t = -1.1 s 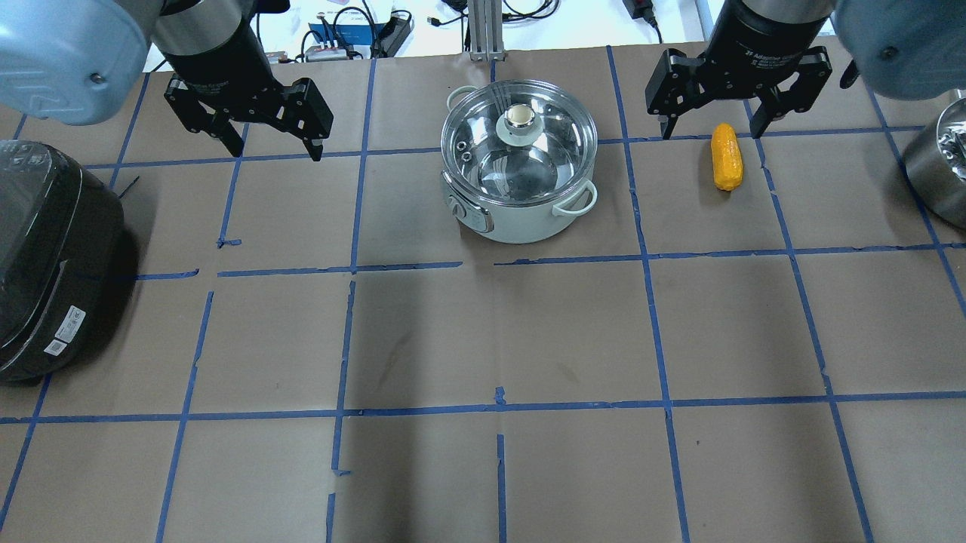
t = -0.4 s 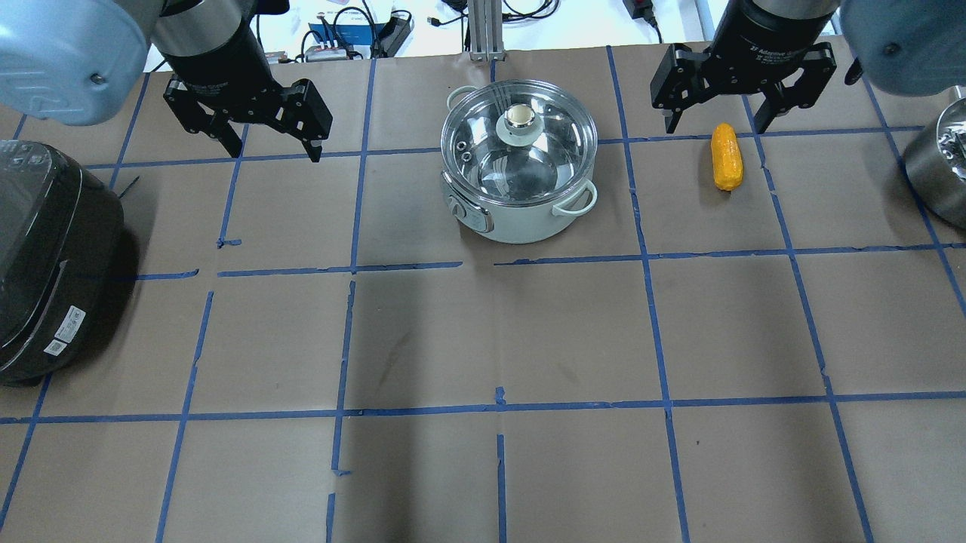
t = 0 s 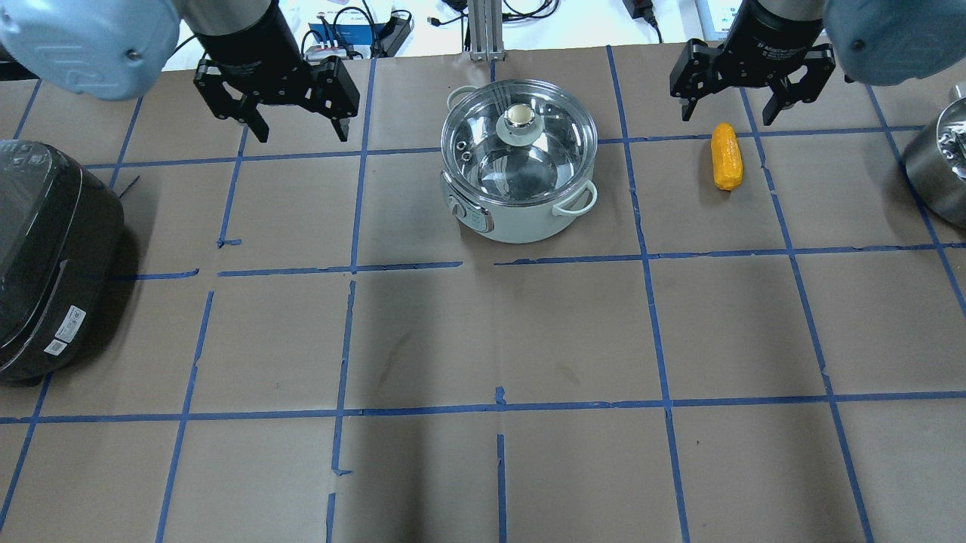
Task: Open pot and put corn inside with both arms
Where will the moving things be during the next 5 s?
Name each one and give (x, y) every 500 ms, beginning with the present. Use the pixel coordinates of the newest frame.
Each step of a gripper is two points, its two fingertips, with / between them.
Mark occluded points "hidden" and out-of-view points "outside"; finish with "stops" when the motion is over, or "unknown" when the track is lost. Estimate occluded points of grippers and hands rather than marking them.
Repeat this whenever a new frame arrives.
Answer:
glass pot lid: (519, 142) (519, 142) (519, 142) (519, 142) (519, 142) (519, 142) (500, 131) (448, 107) (360, 123) (320, 161) (299, 178)
yellow corn cob: (726, 157) (726, 157) (726, 157) (726, 157) (727, 158) (727, 160) (729, 146) (727, 122) (638, 93) (543, 108) (518, 150)
robot's left gripper: (272, 138)/(345, 137) (412, 93)/(480, 91) (479, 103)/(543, 100) (492, 120)/(551, 116) (494, 123)/(552, 118) (496, 126)/(551, 122) (507, 122)/(538, 120) (444, 84)/(478, 85) (330, 95)/(360, 95) (295, 153)/(320, 152) (278, 168)/(303, 170)
robot's right gripper: (687, 116)/(761, 120) (705, 133)/(766, 138) (711, 143)/(765, 146) (706, 151)/(756, 154) (706, 161)/(746, 164) (711, 163)/(739, 165) (723, 149)/(746, 149) (717, 124)/(742, 123) (628, 85)/(653, 82) (526, 109)/(549, 105) (507, 151)/(529, 146)

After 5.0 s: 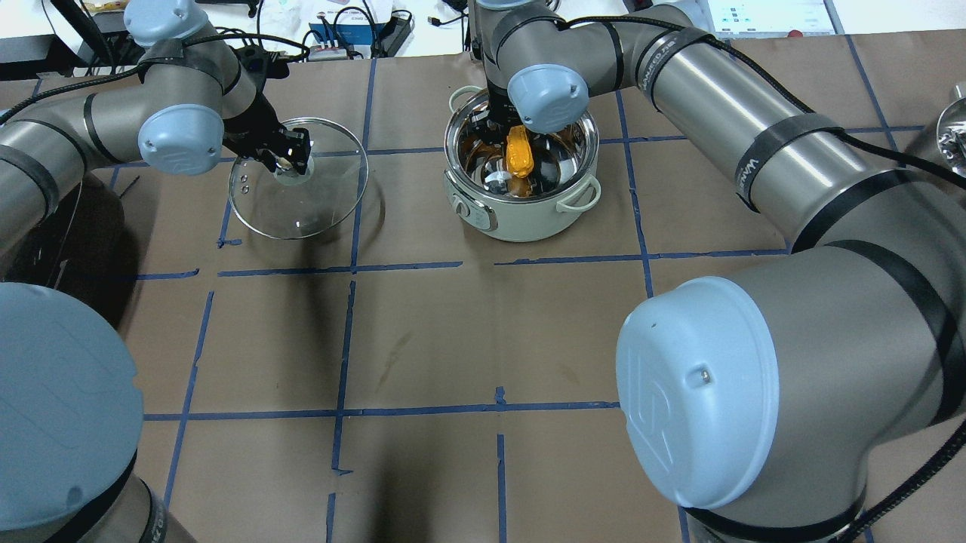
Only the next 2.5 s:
glass pot lid: (299, 178) (295, 186) (297, 193) stops
robot's left gripper: (278, 168)/(303, 170) (276, 176)/(301, 179) (273, 178)/(298, 180) (263, 176)/(306, 180) (257, 161)/(309, 164) (252, 117)/(318, 118)
robot's right gripper: (507, 150)/(529, 145) (508, 162)/(531, 156) (504, 140)/(551, 130) (577, 102)/(647, 92) (646, 118)/(727, 109) (674, 134)/(758, 126)

